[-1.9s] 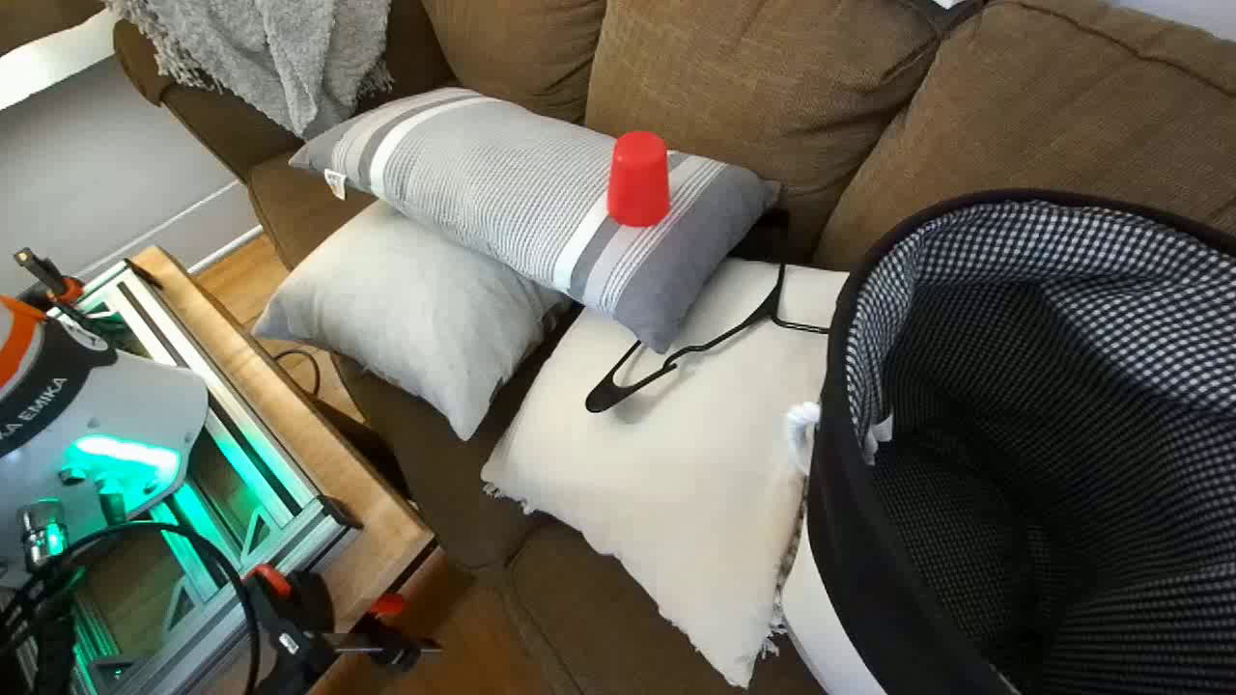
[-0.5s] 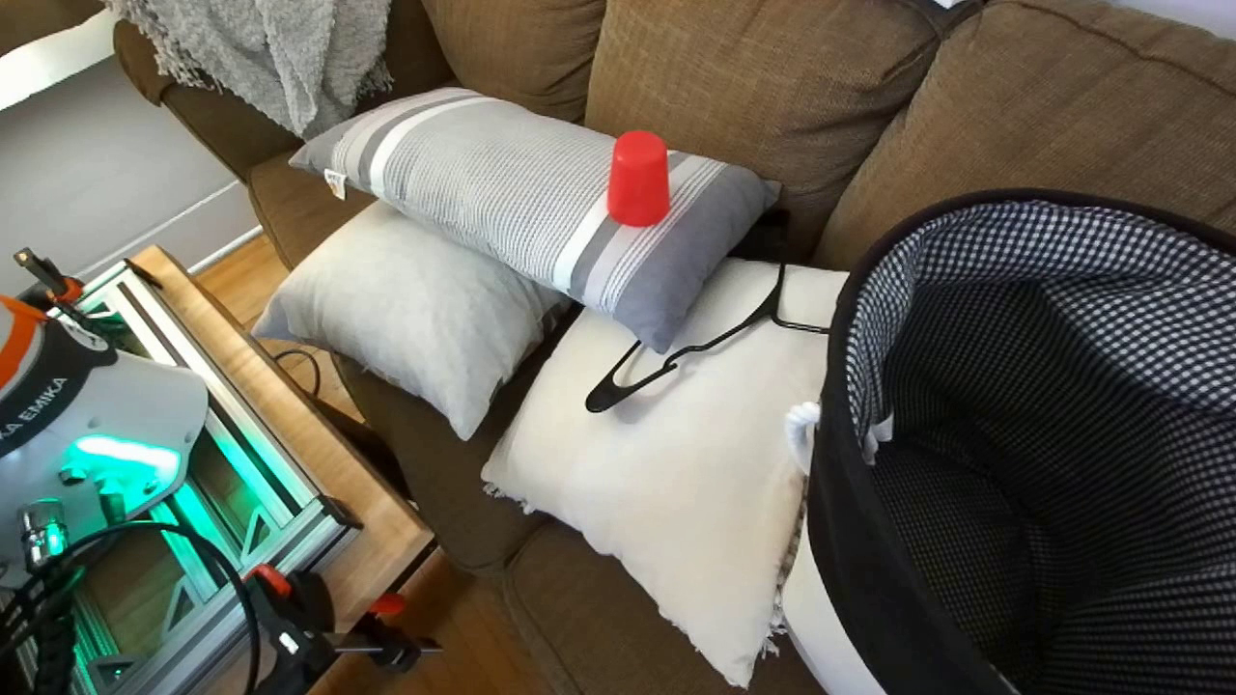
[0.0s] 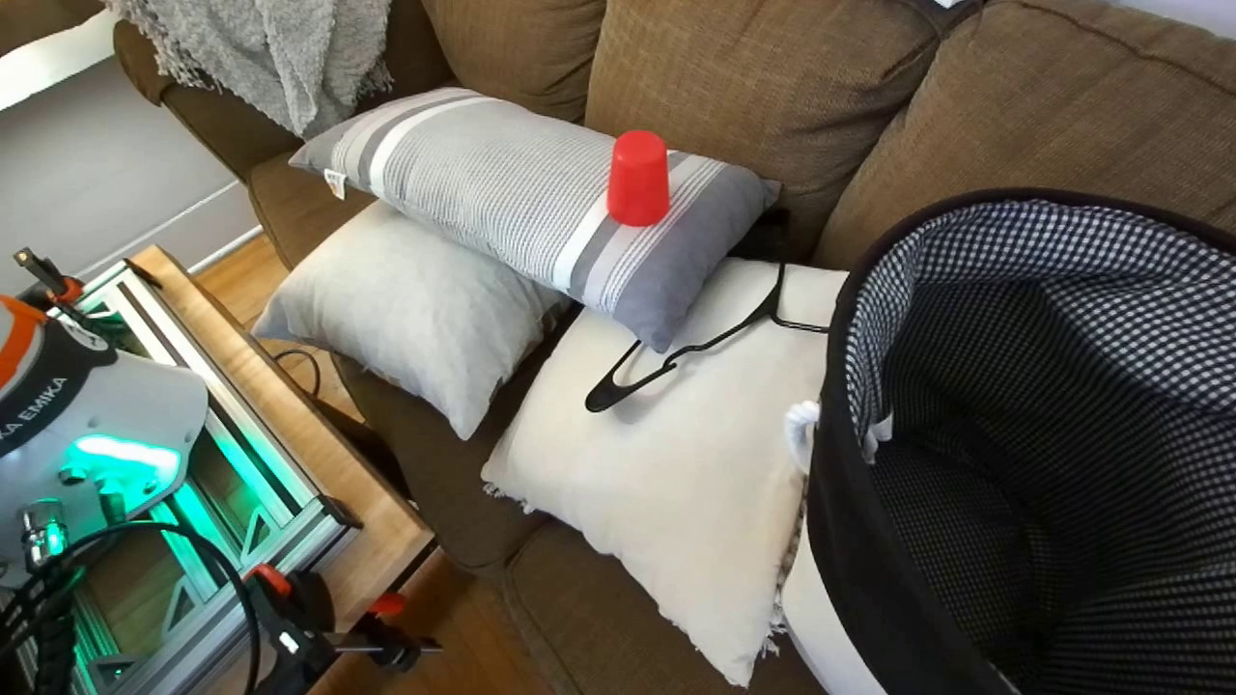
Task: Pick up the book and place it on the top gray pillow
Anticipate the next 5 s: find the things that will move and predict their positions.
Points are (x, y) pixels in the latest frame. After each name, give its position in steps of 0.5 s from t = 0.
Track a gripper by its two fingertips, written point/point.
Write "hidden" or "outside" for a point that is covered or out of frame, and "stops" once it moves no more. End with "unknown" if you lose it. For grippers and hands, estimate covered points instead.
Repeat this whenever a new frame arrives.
gripper: outside (682, 56)/outside (699, 57)/outside outside outside outside outside outside outside outside outside

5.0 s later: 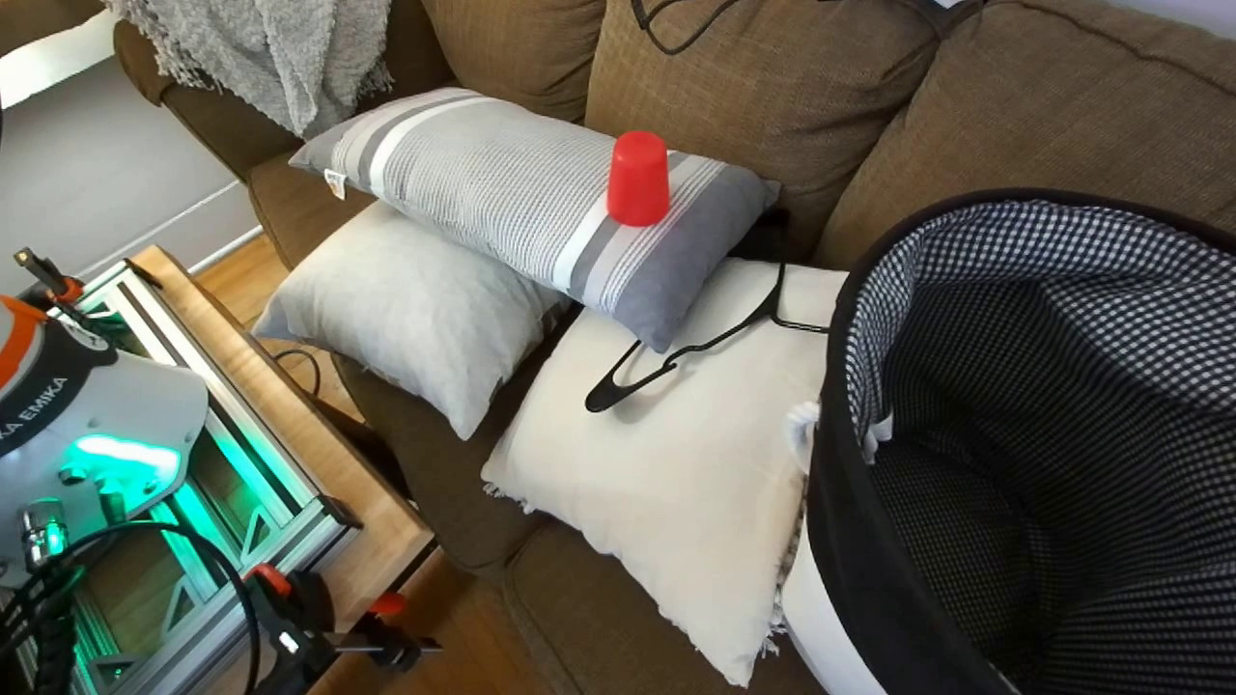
gripper: outside outside (882, 8)/outside outside outside outside outside outside outside outside outside

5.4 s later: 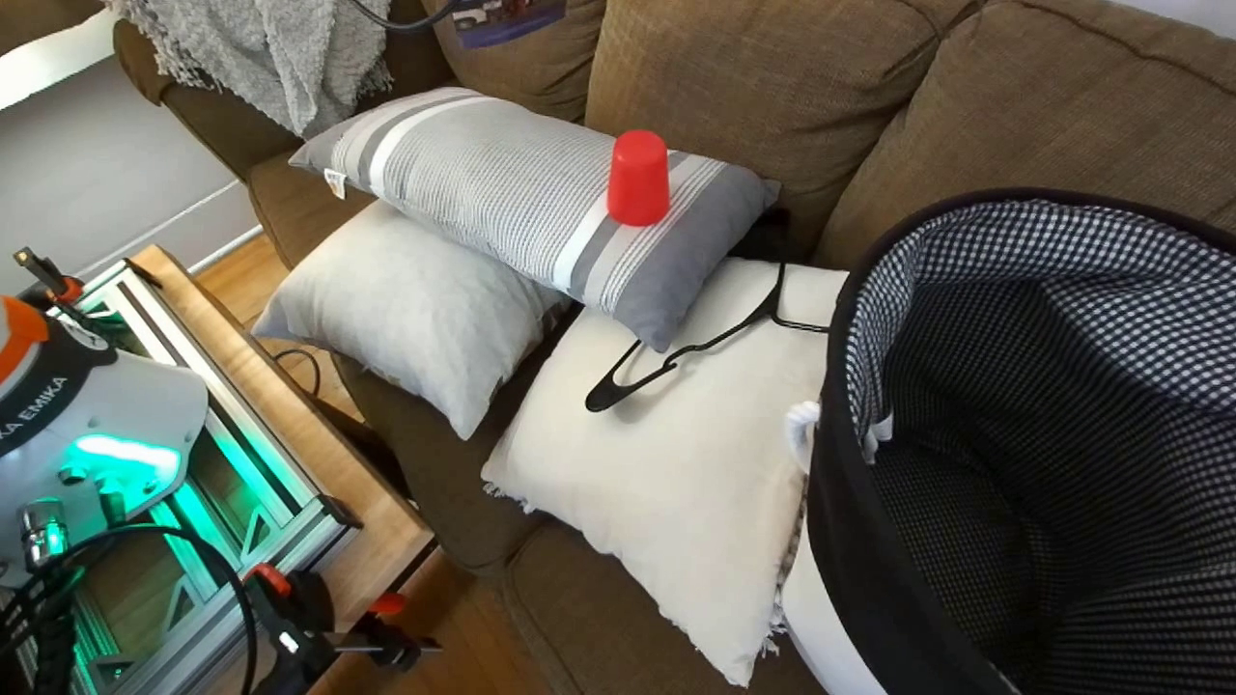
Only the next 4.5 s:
purple book: (500, 6) (461, 26) (422, 46) (400, 65) (448, 87) (471, 123) (463, 141) (477, 148) (490, 164) (506, 191)
gripper: outside outside outside (437, 4)/outside (481, 60)/(476, 52) (521, 130)/(517, 122) (495, 143)/(490, 135) (514, 119)/(508, 112) (558, 140)/(532, 109) (637, 133)/(582, 69)

